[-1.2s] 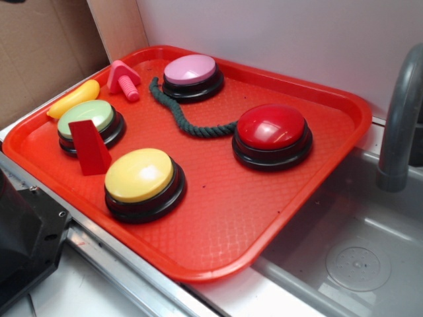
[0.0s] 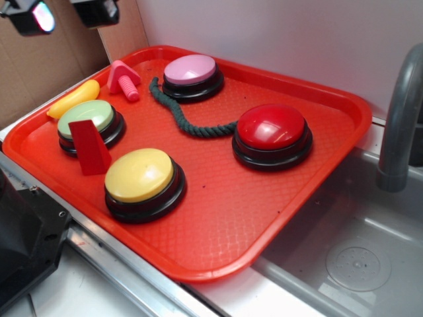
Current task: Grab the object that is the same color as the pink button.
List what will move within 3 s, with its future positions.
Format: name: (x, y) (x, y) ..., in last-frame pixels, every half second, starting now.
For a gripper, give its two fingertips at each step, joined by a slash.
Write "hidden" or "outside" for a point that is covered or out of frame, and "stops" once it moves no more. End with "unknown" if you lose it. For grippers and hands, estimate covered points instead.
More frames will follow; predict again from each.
pink toy screw: (124, 79) (124, 79) (123, 79) (121, 78) (119, 77) (119, 72) (115, 50)
robot's right gripper: (55, 38)/(106, 31) (83, 66)/(128, 50) (94, 89)/(134, 74) (104, 95)/(142, 79) (113, 94)/(139, 82) (119, 93)/(138, 85) (116, 66)/(139, 59)

